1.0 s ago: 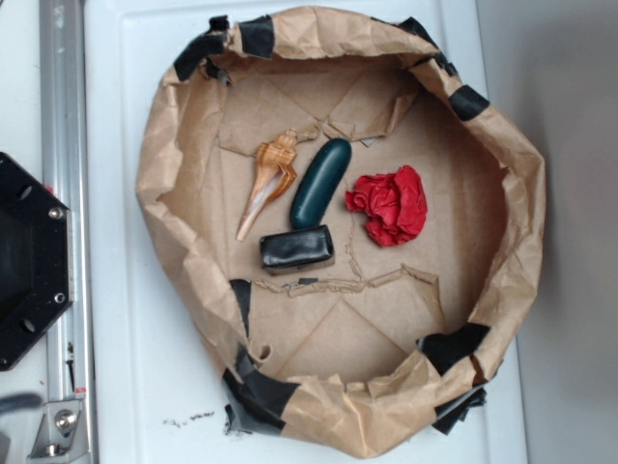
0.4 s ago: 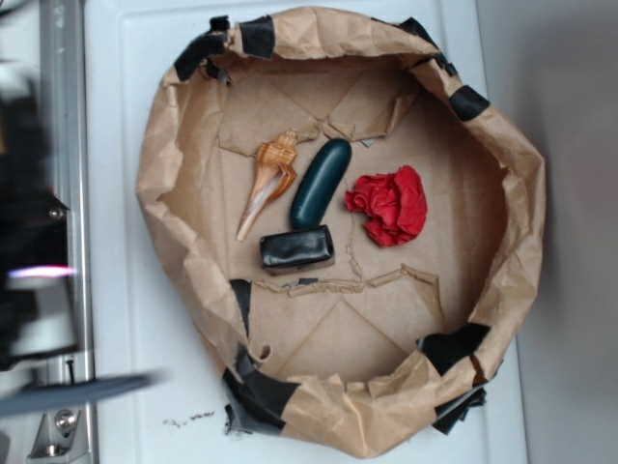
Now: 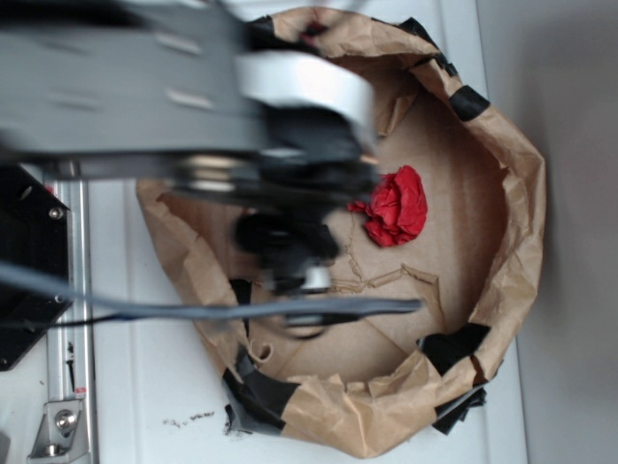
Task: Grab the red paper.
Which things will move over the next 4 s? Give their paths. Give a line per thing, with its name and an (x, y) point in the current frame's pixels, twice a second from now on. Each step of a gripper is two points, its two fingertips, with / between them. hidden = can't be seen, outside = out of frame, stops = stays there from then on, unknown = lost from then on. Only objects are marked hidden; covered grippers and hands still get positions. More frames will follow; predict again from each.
crumpled red paper: (389, 206) hidden hidden hidden (394, 226) (393, 233) (391, 235) (398, 253) (405, 277)
robot's right gripper: (298, 164)/(298, 274) (399, 198)/(383, 281) (395, 234)/(381, 282) (376, 212)/(372, 243) (355, 182)/(357, 218) (380, 163)/(393, 229) (383, 171)/(411, 252) (403, 254)/(421, 337) (421, 283)/(429, 359)

